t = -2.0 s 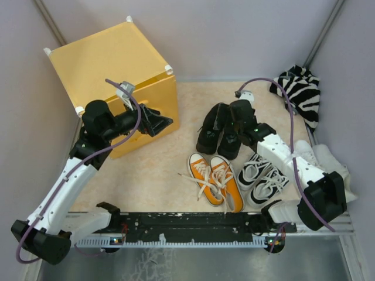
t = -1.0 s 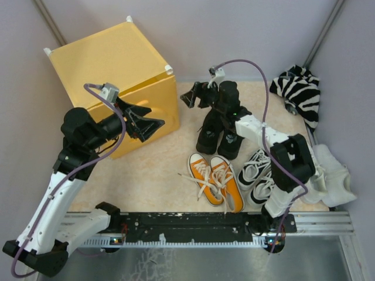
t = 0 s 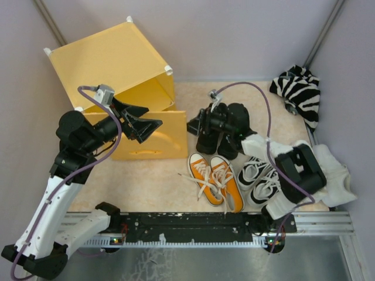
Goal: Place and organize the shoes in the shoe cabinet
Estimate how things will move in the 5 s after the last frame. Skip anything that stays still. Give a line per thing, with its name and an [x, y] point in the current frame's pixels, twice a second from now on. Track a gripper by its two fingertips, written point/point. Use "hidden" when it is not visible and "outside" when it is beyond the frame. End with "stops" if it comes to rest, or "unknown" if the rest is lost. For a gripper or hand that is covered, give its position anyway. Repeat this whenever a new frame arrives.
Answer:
black shoe: [211, 129] [211, 129] [211, 129] [211, 129] [211, 129] [211, 129] [211, 129] [211, 129] [213, 129] [200, 123] [176, 140]
black shoe: [234, 133] [234, 133] [234, 133] [234, 133] [234, 133] [234, 133] [234, 133] [234, 133] [235, 132] [222, 120] [195, 129]
yellow cabinet door: [142, 134] [115, 178] [122, 170] [124, 168] [115, 178] stops
robot's left gripper: [148, 109]/[160, 121] [153, 106]/[164, 116] [144, 120]/[158, 127] [123, 125]/[143, 128] [115, 136]/[136, 137] [110, 134]/[132, 135] [107, 134]/[130, 136] [106, 135]/[129, 137] stops
robot's right gripper: [181, 126]/[189, 121] [183, 166]/[190, 151] [200, 146]/[218, 140] [203, 140]/[221, 135] [207, 136]/[225, 132] [211, 135]/[229, 135] [210, 131]/[227, 135] [213, 133]/[227, 136] [224, 135]/[225, 136] [214, 126]/[216, 126] [192, 141]/[194, 140]

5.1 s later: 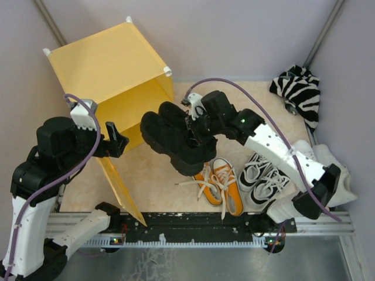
black shoe: [170, 145] [142, 129] [127, 119] [123, 111] [121, 113] [122, 115] [123, 114] [122, 110] [123, 110] [126, 109] [121, 113]
black shoe: [187, 132] [159, 118] [144, 110] [141, 102] [139, 101] [140, 101] [141, 101] [139, 98] [141, 97] stops
robot's right gripper: [187, 141]/[188, 140] [156, 128]/[157, 127] [141, 117]/[142, 116] [136, 108]/[137, 107] [128, 106]/[135, 103] [123, 109]/[136, 101] [124, 104]/[138, 96] [121, 101]/[135, 93] [124, 105]/[137, 94] [129, 94]/[144, 92] [121, 94]/[133, 93]

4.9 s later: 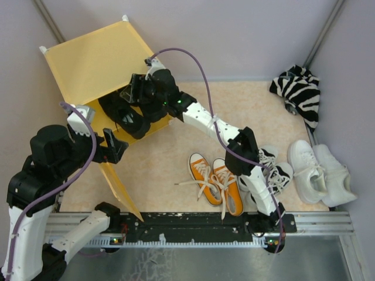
black shoe: [122, 112] [120, 113] [123, 115] [125, 118] [133, 129] [160, 162] stops
black shoe: [143, 97] [142, 97] [145, 99] [147, 103] [149, 104] [149, 104] [149, 104] [148, 103] [147, 103] [142, 94] [136, 90]
robot's right gripper: [121, 94]/[135, 94] [123, 96]/[136, 93] [129, 101]/[144, 97] [135, 114]/[150, 107] [152, 115]/[167, 108] [166, 125]/[182, 117] [164, 125]/[178, 113] [160, 122]/[173, 109] [162, 112]/[163, 111] [158, 102]/[159, 101] [145, 100]/[146, 100]

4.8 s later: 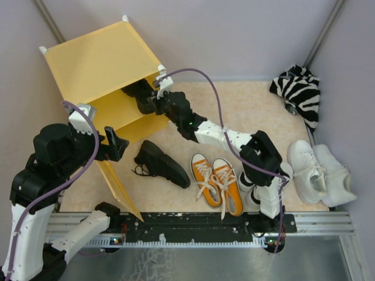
black shoe: [162, 164] [162, 164] [162, 164] [162, 164] [162, 164] [162, 164] [157, 169] [166, 168] stops
robot's right gripper: [149, 98]/[150, 97] [143, 96]/[144, 95] [137, 95]/[152, 88] [155, 116]/[171, 104] [169, 165]/[178, 150] [174, 179]/[183, 167] [174, 177]/[177, 175] [181, 173]/[194, 168] [187, 162]/[200, 154] [157, 150]/[167, 139] [151, 151]/[159, 143]

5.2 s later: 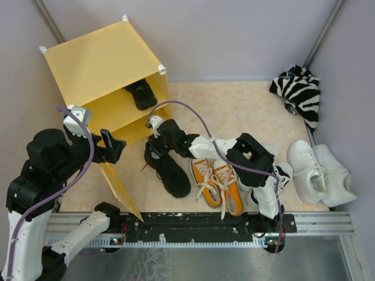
black shoe: [167, 170] [170, 167] [182, 157] [182, 156] [182, 156] [180, 153] [158, 165] [151, 171] stops
robot's right gripper: [153, 150]/[159, 144] [176, 140]/[177, 140] [190, 140]/[202, 140] [186, 129]/[198, 119] [186, 137]/[194, 126] [193, 129]/[193, 129] [168, 143]/[173, 143] [169, 151]/[181, 148] [168, 148]/[175, 137] [163, 150]/[167, 139] [165, 149]/[165, 148]

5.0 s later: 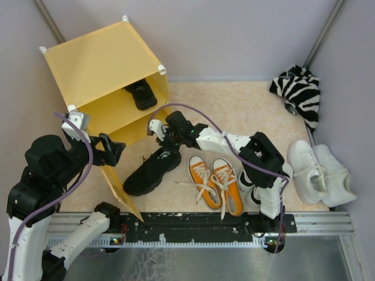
black shoe: [152, 172] [160, 152] [164, 149] [165, 149] [164, 150] [161, 155] [156, 152] [155, 160] stops
orange sneaker: [204, 182] [206, 186] [207, 186] [207, 186] [206, 187] [207, 188] [208, 191] stops
robot's right gripper: [165, 149]/[165, 148] [181, 145]/[181, 144] [181, 143]/[187, 144] [175, 151]/[189, 144] [177, 153]/[191, 142] [181, 150]/[182, 150] [177, 151]/[178, 151] [166, 159]/[179, 161] [163, 164]/[177, 153] [168, 164]/[179, 149] [166, 173]/[176, 158]

